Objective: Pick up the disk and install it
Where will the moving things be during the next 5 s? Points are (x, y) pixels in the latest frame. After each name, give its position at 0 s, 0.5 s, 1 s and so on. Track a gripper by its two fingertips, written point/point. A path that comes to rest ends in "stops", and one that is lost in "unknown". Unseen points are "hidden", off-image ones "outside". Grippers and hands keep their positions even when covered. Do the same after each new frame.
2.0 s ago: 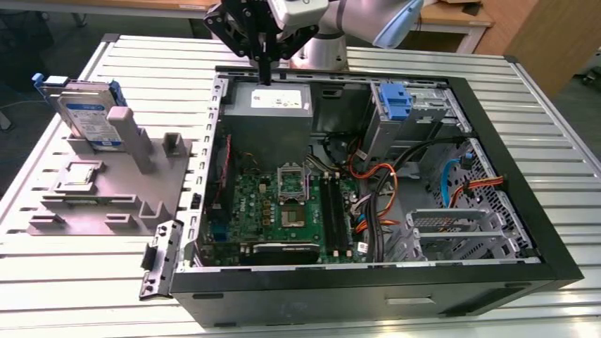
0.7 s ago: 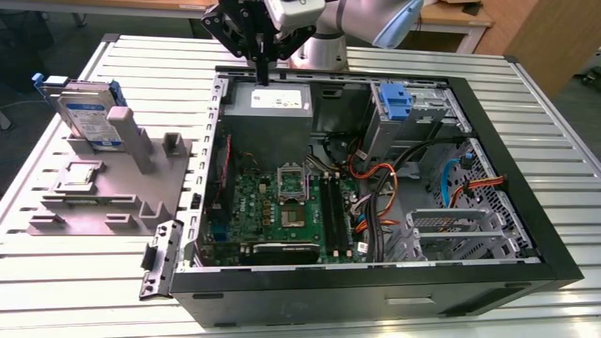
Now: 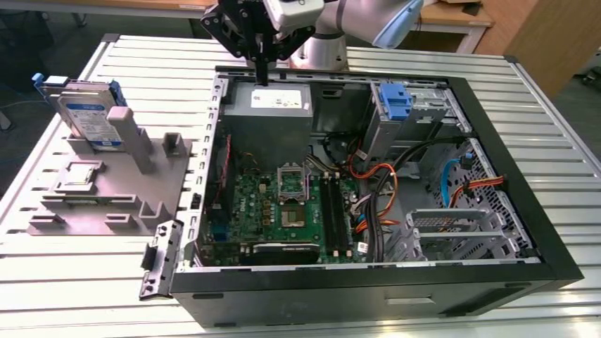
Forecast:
gripper: (264, 82)/(264, 82) (263, 82)/(263, 82) (257, 82)/(257, 82) (253, 82)/(253, 82) (251, 82)/(251, 82) (249, 82)/(249, 82) (248, 83)/(248, 83) (247, 83)/(247, 83) stops

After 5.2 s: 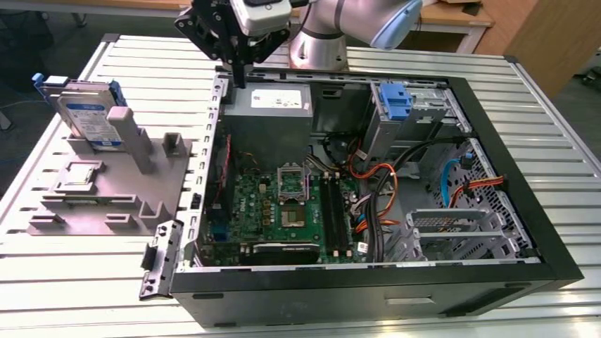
gripper: (242, 84)/(242, 84) (241, 85)/(241, 85) (240, 85)/(240, 85) (239, 85)/(238, 85) (237, 86)/(237, 86) (236, 86)/(236, 86) (233, 86)/(233, 86) (231, 87)/(231, 87) (229, 87)/(229, 87) stops

